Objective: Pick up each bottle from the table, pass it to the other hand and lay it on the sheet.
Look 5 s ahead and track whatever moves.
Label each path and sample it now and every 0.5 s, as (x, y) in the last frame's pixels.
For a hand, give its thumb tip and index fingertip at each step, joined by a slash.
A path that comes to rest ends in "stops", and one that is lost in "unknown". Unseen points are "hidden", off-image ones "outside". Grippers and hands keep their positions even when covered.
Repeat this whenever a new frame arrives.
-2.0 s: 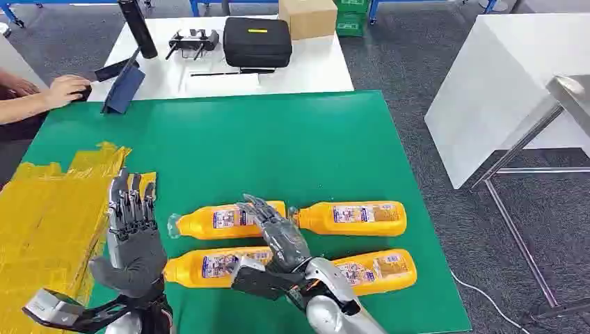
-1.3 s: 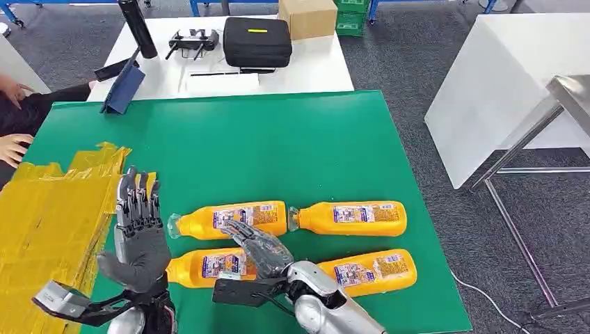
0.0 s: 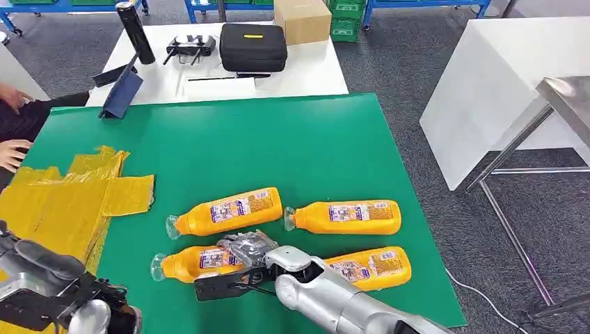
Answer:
orange bottle: (215, 262) (212, 256) (222, 227) (233, 219) (224, 228) (195, 240) (180, 249) (162, 256) (157, 257) (160, 256) (99, 236)
left robot hand: (20, 245)/(0, 226) (2, 254)/(0, 242) (0, 287)/(0, 267) (26, 277)/(49, 214) (79, 285)/(101, 198) (151, 278)/(124, 198) (177, 273)/(136, 198) (176, 274)/(134, 197) (171, 273)/(134, 226) (175, 272)/(137, 225) (129, 241)/(82, 210)
right robot hand: (223, 275)/(218, 244) (224, 269)/(218, 237) (232, 266)/(238, 210) (241, 264)/(253, 204) (237, 271)/(244, 211) (221, 279)/(218, 220) (210, 288)/(204, 227) (195, 293)/(183, 232) (191, 295)/(175, 235) (193, 296)/(180, 236) (237, 298)/(231, 229)
human hand on the left: (18, 113)/(33, 100) (18, 112)/(32, 99) (16, 103)/(31, 94) (14, 102)/(31, 93) stops

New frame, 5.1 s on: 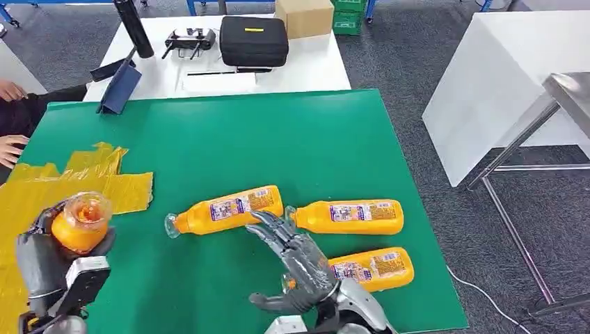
orange bottle: (78, 229) (47, 246) (55, 269) (61, 258) (70, 256) (79, 255) (79, 255) (80, 244) (89, 190) (108, 97) (116, 91)
orange bottle: (351, 274) (351, 274) (351, 274) (351, 274) (347, 267) (336, 260) (327, 267) (324, 270) (285, 258) (192, 228) (187, 237)
left robot hand: (112, 231)/(63, 205) (80, 249)/(47, 217) (97, 272)/(90, 232) (89, 285)/(89, 235) (94, 287)/(91, 231) (46, 284)/(72, 216) (2, 292)/(44, 211) (5, 294)/(44, 212) (62, 288)/(80, 208) (195, 270)/(161, 198) (200, 272)/(167, 207)
right robot hand: (252, 298)/(247, 226) (304, 298)/(306, 229) (355, 322)/(339, 257) (370, 309)/(358, 247) (365, 290)/(362, 238) (354, 283)/(351, 240) (352, 289)/(344, 248) (352, 292)/(340, 251) (316, 288)/(305, 242) (223, 276)/(224, 217) (218, 279)/(215, 225)
human hand on the right: (17, 136)/(30, 140) (17, 136)/(30, 140) (17, 137)/(30, 141) (18, 138)/(33, 143) (18, 140)/(32, 144) (11, 150)/(23, 157) (10, 182)/(24, 188) (29, 215)/(42, 225) (61, 188)/(68, 213) (109, 110)/(132, 127) (90, 102)/(110, 115)
human hand on the left: (9, 101)/(26, 95) (10, 101)/(26, 95) (11, 102)/(25, 96) (13, 102)/(26, 97) (13, 104)/(29, 99) (15, 106)/(29, 102) (23, 108)/(40, 103) (30, 108)/(50, 104) (33, 105)/(50, 102) (31, 100)/(49, 99) (23, 97)/(39, 95)

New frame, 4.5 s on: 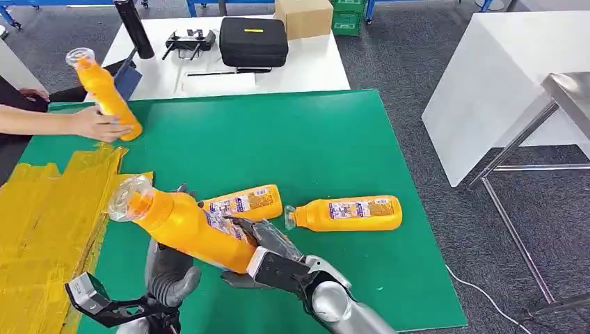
orange bottle: (108, 97) (116, 91) (125, 86) (130, 82) stops
orange bottle: (192, 228) (187, 237) (183, 246) (140, 248) (40, 240) (39, 261) (50, 265) (62, 270) (78, 285) (92, 303) (91, 302)
left robot hand: (195, 270)/(161, 198) (200, 272)/(167, 207) (205, 274)/(172, 216) (171, 266)/(134, 219) (77, 244)/(32, 214) (65, 277)/(53, 234) (78, 280)/(63, 231) (92, 282)/(72, 228) (101, 285)/(79, 226) (104, 282)/(82, 216) (109, 271)/(82, 193)
right robot hand: (223, 276)/(224, 217) (218, 279)/(215, 225) (213, 282)/(206, 232) (243, 278)/(238, 226) (326, 264)/(330, 197) (366, 263)/(367, 200) (366, 249)/(365, 195) (367, 235)/(363, 190) (367, 229)/(361, 189) (367, 233)/(360, 193) (367, 236)/(358, 197)
human hand on the right: (109, 110)/(132, 127) (90, 102)/(110, 115) (72, 94)/(88, 102) (61, 90)/(75, 94) (61, 90)/(75, 95) (62, 90)/(76, 95) (61, 90)/(73, 95) (61, 91)/(71, 95) (59, 92)/(68, 96) (53, 134)/(57, 146) (46, 236)/(37, 270)
human hand on the left: (31, 100)/(49, 99) (23, 97)/(39, 95) (14, 94)/(28, 92) (9, 92)/(23, 90) (10, 92)/(24, 90) (14, 94)/(28, 92) (16, 95)/(30, 93) (19, 96)/(33, 94) (22, 99)/(37, 96) (27, 104)/(44, 99) (31, 106)/(50, 102)

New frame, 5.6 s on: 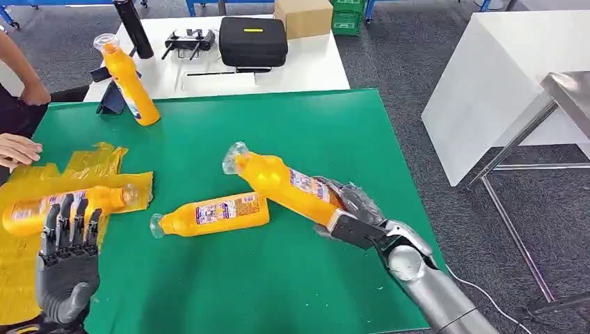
orange bottle: (68, 208) (79, 168) (87, 140) (95, 113) (102, 90) (105, 88) stops
orange bottle: (289, 187) (238, 173) (192, 200) (147, 226) (112, 243) (119, 219) (125, 196) (105, 192) (97, 196) (101, 201) (104, 203)
left robot hand: (85, 287)/(53, 207) (126, 283)/(88, 202) (132, 280)/(98, 199) (138, 277)/(108, 197) (144, 269)/(115, 193) (149, 240)/(112, 184) (155, 211)/(109, 175) (127, 211)/(101, 170) (117, 209)/(104, 172) (125, 208)/(117, 175) (135, 209)/(125, 173)
right robot hand: (316, 228)/(313, 178) (270, 224)/(272, 167) (236, 244)/(231, 190) (202, 264)/(191, 213) (179, 276)/(164, 227) (200, 257)/(191, 201) (221, 238)/(218, 176) (238, 233)/(232, 175) (243, 237)/(235, 182) (235, 238)/(227, 194) (237, 234)/(227, 197)
human hand on the right: (28, 139)/(42, 147) (67, 148)/(72, 168) (73, 134)/(82, 153) (78, 120)/(93, 138) (83, 109)/(102, 125) (89, 112)/(106, 124) (95, 114)/(111, 123) (100, 115)/(112, 122) stops

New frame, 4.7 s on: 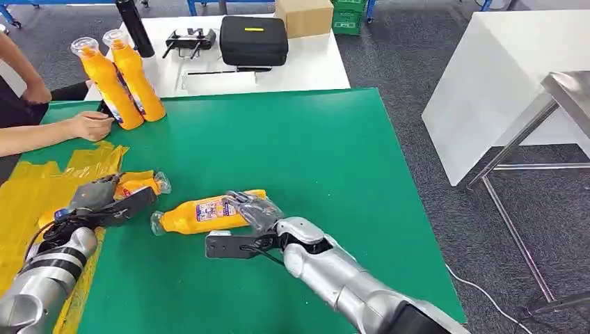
orange bottle: (103, 202) (105, 203) (129, 209) (132, 218) (131, 224) (118, 199) (106, 174) (93, 135) (79, 93) (75, 103) (55, 153)
left robot hand: (129, 208)/(123, 174) (138, 210)/(126, 172) (150, 221)/(151, 171) (124, 243)/(125, 186) (116, 263)/(122, 201) (108, 268)/(115, 201) (100, 273)/(108, 200) (98, 275)/(106, 201) (97, 277)/(105, 202) (111, 271)/(112, 197) (128, 263)/(123, 188)
right robot hand: (230, 235)/(224, 198) (242, 232)/(229, 197) (254, 231)/(241, 197) (251, 231)/(234, 197) (244, 231)/(225, 199) (243, 231)/(222, 201) (242, 232)/(220, 203) (242, 232)/(220, 201) (242, 231)/(221, 199) (244, 231)/(223, 194) (245, 231)/(225, 193)
human hand on the right: (104, 115)/(113, 120) (104, 115)/(114, 120) (102, 116)/(112, 121) (98, 117)/(108, 121) (97, 143)/(111, 153) (96, 153)/(107, 166) (94, 162)/(103, 178) (81, 138)/(103, 154) (65, 105)/(103, 120) (62, 127)/(91, 140) (33, 154)/(57, 176)

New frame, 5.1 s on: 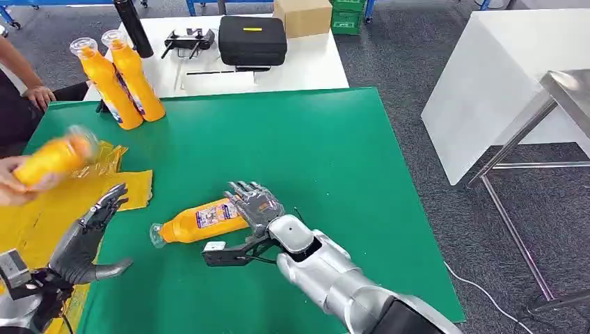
orange bottle: (51, 162) (120, 234) (35, 115) (50, 107) (64, 100) (76, 93) stops
orange bottle: (212, 218) (247, 212) (247, 211) (247, 217) (248, 223) (248, 228) (249, 230) (255, 161) (213, 178) (171, 199) (124, 236)
left robot hand: (131, 262)/(125, 186) (130, 261)/(123, 184) (129, 259)/(121, 183) (132, 250)/(124, 174) (135, 241)/(127, 165) (143, 228)/(136, 153) (148, 223)/(144, 149) (143, 252)/(123, 177) (137, 256)/(112, 185) (133, 262)/(105, 192) (133, 273)/(116, 194)
right robot hand: (245, 231)/(225, 193) (245, 232)/(225, 193) (245, 232)/(225, 194) (254, 236)/(238, 198) (262, 239)/(251, 202) (269, 242)/(262, 205) (271, 244)/(265, 208) (269, 203)/(278, 160) (239, 219)/(241, 168) (208, 237)/(202, 181) (177, 264)/(163, 210)
human hand on the right: (28, 160)/(51, 183) (81, 214)/(63, 242) (22, 138)/(57, 153) (41, 131)/(73, 142) (60, 125)/(89, 131) (76, 119)/(101, 123) (77, 119)/(103, 124) (76, 117)/(100, 121) stops

